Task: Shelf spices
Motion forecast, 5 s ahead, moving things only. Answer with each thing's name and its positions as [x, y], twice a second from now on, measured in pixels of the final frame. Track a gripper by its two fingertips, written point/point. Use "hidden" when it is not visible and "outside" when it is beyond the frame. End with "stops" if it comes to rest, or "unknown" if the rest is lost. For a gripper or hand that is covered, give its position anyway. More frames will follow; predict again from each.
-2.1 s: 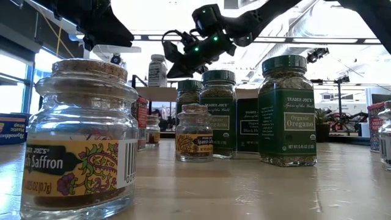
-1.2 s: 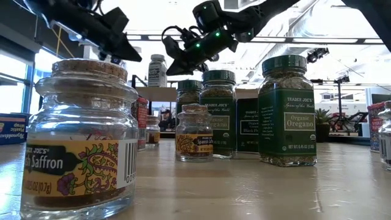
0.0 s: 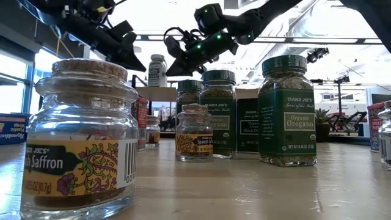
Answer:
robot's left gripper: [145, 70]/[145, 70] [150, 69]/[150, 69] [145, 71]/[145, 71] [148, 73]/[148, 73] [148, 73]/[148, 73] [148, 73]/[148, 73] [145, 73]/[146, 73] [131, 58]/[133, 56] [134, 41]/[134, 41] [120, 33]/[120, 33] [83, 9]/[83, 9]
robot's right gripper: [166, 74]/[166, 74] [166, 76]/[166, 76] [166, 78]/[166, 78] [165, 76]/[165, 76] [163, 74]/[163, 74] [164, 75]/[164, 75] [165, 76]/[167, 77] [200, 58]/[203, 59] outside outside outside

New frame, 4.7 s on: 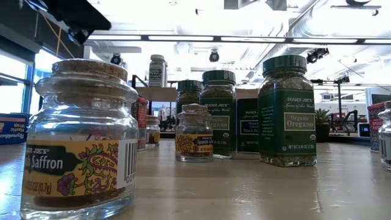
green oregano jar: hidden hidden hidden hidden hidden hidden hidden hidden hidden [325, 21] [270, 44]
robot's left gripper: [110, 26]/[110, 26] [70, 0]/[70, 0] outside [78, 4]/[78, 4] [79, 14]/[79, 14] [81, 23]/[81, 23] [82, 24]/[82, 24] [82, 24]/[82, 24] [82, 25]/[82, 24] [85, 24]/[85, 24] [102, 11]/[102, 11]
robot's right gripper: outside outside outside outside outside outside outside outside outside outside/[299, 1] [241, 47]/[241, 51]

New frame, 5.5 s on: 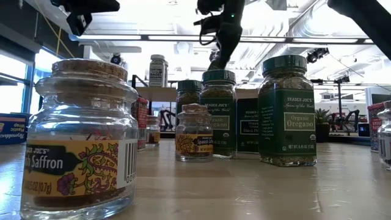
green oregano jar: [214, 67] [206, 72] [202, 72] [199, 72] [199, 72] [200, 73] [200, 74] [201, 74] [202, 75] [199, 76] [194, 76]
robot's left gripper: [119, 7]/[119, 7] [118, 6]/[118, 6] [117, 5]/[117, 5] [114, 3]/[114, 3] outside stops
robot's right gripper: [222, 67]/[221, 68] [213, 67]/[213, 68] [207, 66]/[207, 66] [217, 51]/[218, 54] [202, 70]/[204, 72] [207, 79]/[210, 80] [208, 75]/[210, 77] [202, 79]/[205, 80] [218, 77]/[221, 78] [226, 89]/[229, 90] [205, 90]/[205, 90]

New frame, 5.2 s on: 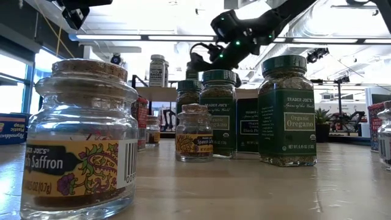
green oregano jar: [192, 76] [188, 77] [183, 77] [178, 78] [178, 78] [178, 78] [178, 78] [178, 78] [178, 78] hidden hidden
green oregano jar: [190, 116] [190, 116] [190, 116] [190, 116] [190, 116] [190, 116] [190, 116] [190, 116] [190, 116] [189, 111] [187, 102]
robot's right gripper: [198, 88]/[198, 88] [188, 90]/[188, 90] [194, 89]/[194, 89] [181, 86]/[181, 86] [178, 79]/[178, 79] [180, 80]/[180, 80] [195, 22]/[195, 22] [183, 36]/[183, 42] [182, 79]/[185, 86] [182, 91]/[185, 97] [182, 89]/[185, 93]

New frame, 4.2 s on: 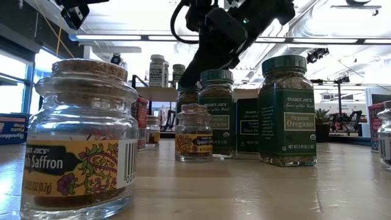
green oregano jar: [190, 116] [188, 107] [186, 98] [178, 45] [182, 69] [181, 70] [181, 70] [181, 70] [180, 71] stops
robot's right gripper: [182, 87]/[185, 95] [183, 91]/[185, 97] [177, 71]/[180, 77] [172, 20]/[177, 27] [177, 53]/[182, 58] [173, 50]/[179, 54] [170, 28]/[174, 33] [179, 75]/[180, 76] [182, 76]/[182, 76] [178, 79]/[178, 79] [180, 80]/[180, 80]

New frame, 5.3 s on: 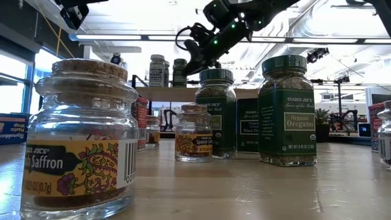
green oregano jar: [216, 114] [216, 114] [216, 114] [216, 114] [216, 114] [216, 114] [216, 114] [216, 114] [216, 114] [188, 69] [183, 52]
robot's right gripper: [183, 75]/[183, 75] [184, 75]/[185, 75] [181, 73]/[182, 73] [180, 70]/[180, 70] [177, 67]/[178, 68] [198, 9]/[198, 10] [215, 28]/[212, 40] [197, 45]/[212, 59] [201, 89]/[218, 95] [176, 45]/[184, 49] [177, 35]/[179, 39]

